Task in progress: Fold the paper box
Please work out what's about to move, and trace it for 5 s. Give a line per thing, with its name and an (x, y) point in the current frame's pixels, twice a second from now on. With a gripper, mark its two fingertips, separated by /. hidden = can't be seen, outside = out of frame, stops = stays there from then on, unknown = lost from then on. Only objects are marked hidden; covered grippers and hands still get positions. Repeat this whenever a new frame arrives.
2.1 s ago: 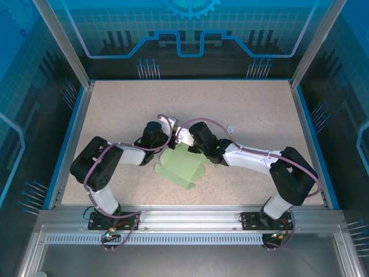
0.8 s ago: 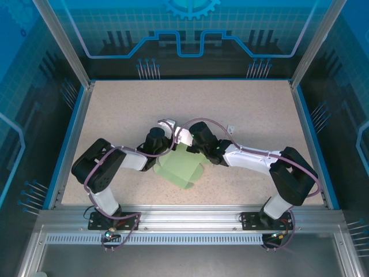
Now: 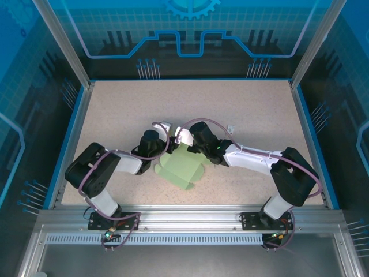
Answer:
robot's left gripper: (171, 133)/(178, 136) (175, 134)/(179, 135) (177, 135)/(178, 135) (179, 136)/(179, 137) (180, 137)/(181, 138) (180, 137)/(182, 139) (177, 136)/(177, 136) (172, 134)/(173, 135) (171, 134)/(172, 134) stops
robot's right gripper: (190, 134)/(190, 134) (189, 135)/(189, 134) (187, 137)/(190, 130) (189, 116)/(195, 110) (182, 130)/(187, 126) (181, 130)/(186, 127) (191, 120)/(198, 116) (197, 133)/(207, 128) (196, 142)/(206, 139) (192, 141)/(202, 139) (202, 156)/(213, 153)

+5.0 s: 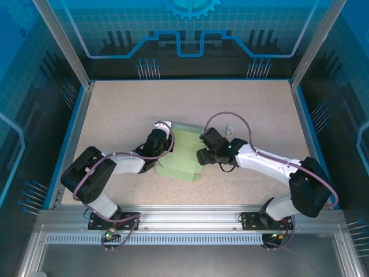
robot's right gripper: (202, 157)/(213, 153) (197, 156)/(209, 153) (195, 150)/(207, 148) (188, 149)/(199, 146) (190, 152)/(200, 147) (219, 134)/(229, 130) (210, 141)/(217, 138) (199, 143)/(205, 139) (195, 138)/(199, 135) (198, 131)/(199, 130) (200, 128)/(201, 128)

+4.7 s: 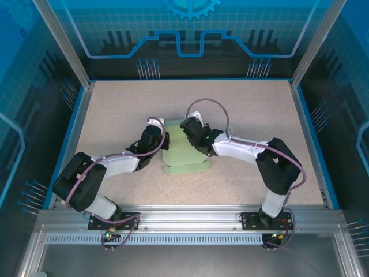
robot's right gripper: (199, 130)/(200, 129) (200, 129)/(201, 128) (200, 127)/(201, 127) (203, 125)/(204, 125) (200, 128)/(204, 127) (198, 136)/(206, 133) (201, 138)/(204, 136) (203, 133)/(204, 132) (204, 131)/(205, 130) (199, 134)/(205, 132) (196, 134)/(207, 129)

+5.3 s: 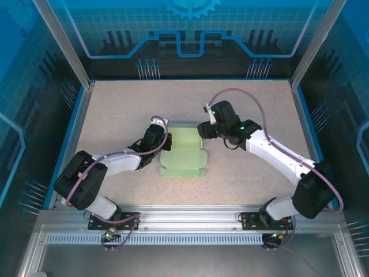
light green paper box: (184, 149) (183, 150) (185, 149) (179, 155) (180, 153) (183, 151) (186, 149) (188, 146) (194, 144) (189, 144) (178, 147)
robot's left gripper: (167, 134)/(168, 134) (167, 135)/(168, 135) (172, 133)/(172, 133) (168, 142)/(168, 143) (171, 142)/(173, 142) (174, 136)/(182, 141) (167, 113)/(176, 118) (137, 119)/(149, 118) (142, 129)/(152, 127) (141, 133)/(152, 130) (138, 133)/(149, 130)
robot's right gripper: (202, 128)/(214, 124) (196, 137)/(207, 132) (198, 133)/(210, 127) (209, 130)/(221, 125) (211, 133)/(223, 129) (206, 138)/(218, 134) (188, 142)/(198, 137) (198, 134)/(207, 131) (208, 147)/(218, 147) (191, 165)/(200, 163) (195, 144)/(205, 139)

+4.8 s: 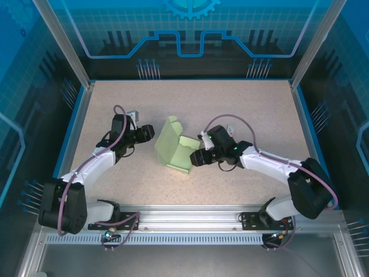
light green paper box: (178, 147) (178, 147) (178, 147) (179, 147) (182, 144) (184, 136) (186, 130) (184, 133) (184, 133) (184, 131) (187, 128)
robot's right gripper: (192, 159)/(202, 156) (192, 140)/(198, 132) (192, 144)/(195, 138) (194, 144)/(194, 142) (195, 141)/(196, 140) (198, 135)/(199, 134) (203, 131)/(203, 131) (203, 138)/(205, 135) (200, 136)/(205, 131) (198, 132)/(201, 129) (202, 130)/(202, 130)

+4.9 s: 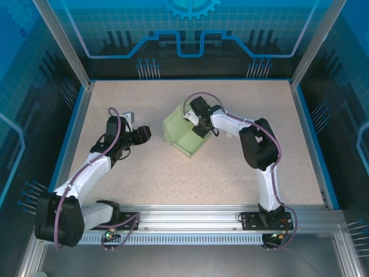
small white packet: (230, 132) hidden (230, 132) (230, 132) (230, 132) (230, 132) hidden hidden (193, 141) stops
robot's left gripper: (136, 133)/(148, 131) (136, 133)/(148, 131) (137, 133)/(149, 131) (151, 131)/(162, 131) (155, 131)/(166, 132) (154, 132)/(165, 132) (151, 132)/(163, 132) (147, 131)/(160, 131) (144, 130)/(158, 130) (149, 119)/(163, 119) (153, 119)/(167, 119)
robot's right gripper: (201, 130)/(202, 130) (204, 130)/(204, 129) (202, 133)/(208, 129) (219, 124)/(231, 121) (224, 132)/(236, 132) (225, 132)/(234, 132) (225, 131)/(231, 131) (192, 138)/(198, 137) (189, 139)/(200, 135) (203, 141)/(214, 137) (205, 129)/(216, 125)

